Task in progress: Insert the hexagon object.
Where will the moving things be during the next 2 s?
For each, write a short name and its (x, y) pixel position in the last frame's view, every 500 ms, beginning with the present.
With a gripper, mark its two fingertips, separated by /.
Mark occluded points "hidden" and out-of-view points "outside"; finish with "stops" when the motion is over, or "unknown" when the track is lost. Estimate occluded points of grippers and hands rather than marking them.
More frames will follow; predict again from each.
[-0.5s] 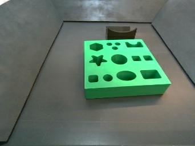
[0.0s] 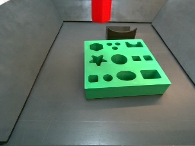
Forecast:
red hexagonal peg: (101, 5) (100, 15) (98, 25) (97, 34) (97, 38)
robot gripper: outside outside outside (88, 32)/(105, 31) (89, 37)/(105, 35)

